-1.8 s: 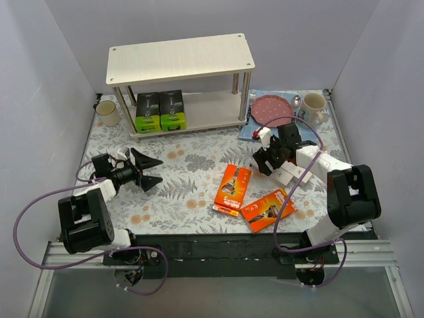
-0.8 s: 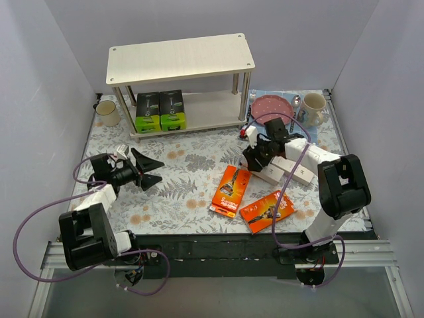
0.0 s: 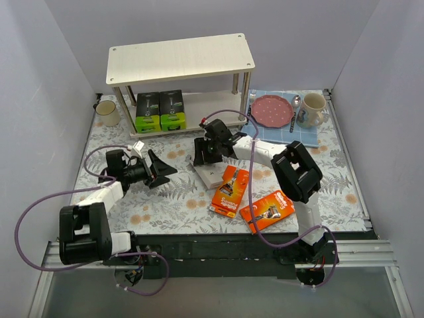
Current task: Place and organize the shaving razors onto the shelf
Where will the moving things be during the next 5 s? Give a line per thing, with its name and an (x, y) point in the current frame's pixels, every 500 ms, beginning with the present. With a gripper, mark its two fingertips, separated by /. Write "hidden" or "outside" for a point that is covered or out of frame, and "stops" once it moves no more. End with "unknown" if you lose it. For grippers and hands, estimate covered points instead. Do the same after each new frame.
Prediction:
white razor box: (205, 171) (204, 172) (202, 172) (202, 165) (205, 144) (206, 120) (202, 112) (201, 109) stops
robot's left gripper: (169, 179)/(176, 170) (178, 181)/(187, 171) (178, 176)/(187, 165) (165, 175)/(174, 164) (161, 176)/(168, 162) (161, 175)/(168, 161) (160, 176)/(167, 163) (160, 179)/(168, 165) (160, 179)/(168, 165) (159, 173)/(165, 160) (153, 174)/(165, 165)
robot's right gripper: (195, 164)/(206, 162) (196, 166)/(210, 164) (195, 184)/(212, 177) (202, 182)/(213, 177) (206, 154)/(218, 149) (198, 124)/(211, 122) (198, 122)/(210, 120) (196, 119)/(208, 117) (193, 120)/(211, 118) (225, 144)/(244, 135) (291, 166)/(308, 154)

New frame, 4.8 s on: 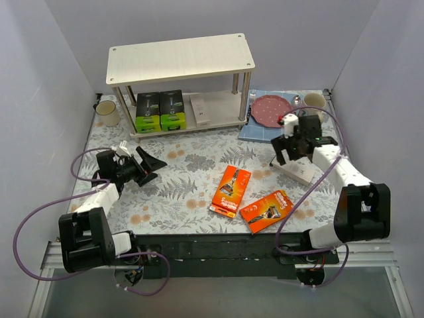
white razor box: (292, 170) (292, 170) (290, 166) (253, 144) (229, 122) (223, 110) (223, 108) stops
robot's right gripper: (277, 159)/(296, 150) (293, 171)/(307, 157) (296, 175)/(303, 166) (251, 148)/(260, 139) (226, 132)/(238, 131) (219, 120)/(232, 120) (218, 116)/(231, 116) (217, 114)/(229, 113) (212, 116)/(230, 114) (215, 113)/(235, 111) (238, 148)/(257, 140)

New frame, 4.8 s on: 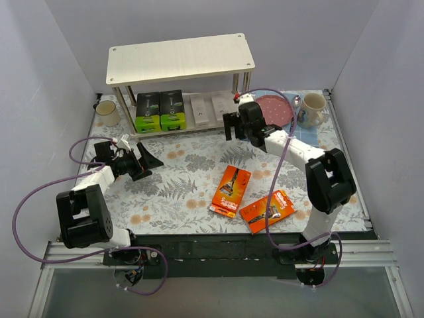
orange Gillette razor box: (230, 191) (230, 191) (230, 191) (230, 191) (231, 190) (230, 178) (228, 166) (229, 166) (230, 166) (227, 145) (220, 83)
robot's left gripper: (152, 172)/(163, 163) (182, 185)/(193, 184) (201, 209)/(207, 207) (206, 211)/(211, 207) (212, 208)/(214, 207) (217, 191)/(218, 191) (218, 175)/(218, 175) (222, 180)/(222, 179) (219, 186)/(223, 182) (205, 174)/(210, 178) (183, 165)/(190, 172)
robot's right gripper: (227, 132)/(247, 127) (258, 155)/(276, 151) (250, 185)/(265, 183) (250, 189)/(264, 188) (250, 188)/(264, 187) (241, 174)/(254, 174) (238, 169)/(249, 177) (232, 166)/(241, 175) (238, 169)/(241, 170) (237, 151)/(240, 150) (229, 76)/(232, 74)

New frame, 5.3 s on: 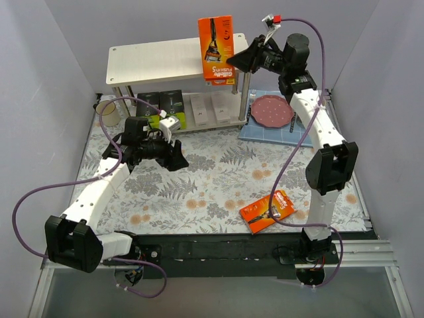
orange Gillette razor box: (217, 50) (211, 50) (210, 56) (210, 56) (210, 56) (211, 55) (215, 54) (217, 52) stops
robot's left gripper: (180, 156)/(189, 164) (175, 158)/(184, 166) (178, 151)/(186, 157) (168, 37)/(191, 49) (189, 45)/(190, 45) (195, 51)/(196, 51) (201, 51)/(202, 51) (203, 47)/(204, 47) (203, 48)/(204, 48) (199, 53)/(200, 54) (183, 81)/(202, 94)
robot's right gripper: (227, 59)/(230, 58) (223, 56)/(226, 55) (235, 46)/(246, 45) (255, 42)/(270, 39) (245, 58)/(256, 55) (228, 60)/(239, 56) (231, 58)/(244, 52) (233, 53)/(247, 48) (233, 51)/(248, 46) (235, 50)/(250, 46) (282, 76)/(302, 75)

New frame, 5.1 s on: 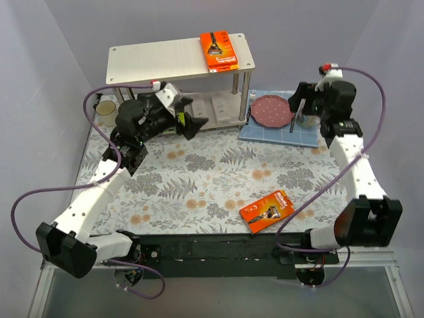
orange Gillette razor box: (267, 211) (267, 211) (267, 211) (252, 197) (225, 171) (226, 171) (225, 172) (223, 173) (223, 172) (224, 171) (225, 166)
robot's left gripper: (192, 100)/(208, 117) (196, 169)/(206, 179) (187, 158)/(199, 172) (179, 156)/(192, 168) (184, 159)/(196, 165) (195, 175)/(207, 174) (207, 185)/(217, 178) (204, 188)/(214, 178) (215, 190)/(224, 182) (220, 188)/(223, 185) (216, 183)/(219, 181)
robot's right gripper: (288, 100)/(308, 100) (273, 184)/(277, 165) (276, 230)/(259, 212) (256, 215)/(245, 198) (218, 165)/(226, 149) (229, 158)/(241, 147) (230, 170)/(240, 166) (235, 174)/(238, 175) (235, 176)/(238, 177) (236, 176)/(238, 177) (245, 164)/(254, 165)

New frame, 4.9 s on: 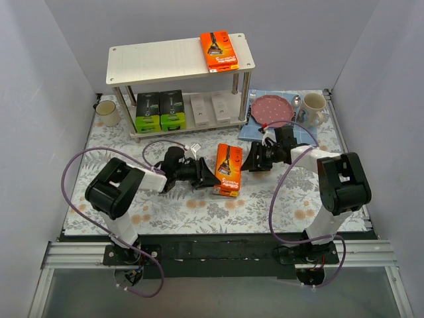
orange Gillette razor box: (227, 170) (209, 136) (172, 83) (159, 62) (152, 50) (152, 54) (152, 56) (151, 56) (148, 52) (148, 49) (152, 48)
black and green razor box: (148, 113) (148, 113) (148, 113) (147, 112) (147, 111) (146, 108) (146, 107) (146, 107) (146, 104) stops
robot's left gripper: (218, 184)/(221, 182) (193, 152)/(195, 153) (166, 103)/(168, 103) (145, 75)/(145, 74) (144, 71)/(144, 69) (141, 68)/(143, 65) (141, 70)/(143, 67) (140, 70)/(142, 66) (137, 65)/(141, 58) (127, 53)/(136, 46) (136, 55)/(151, 51)
robot's right gripper: (241, 168)/(249, 170) (260, 163)/(271, 161) (261, 164)/(272, 162) (264, 169)/(276, 168) stops

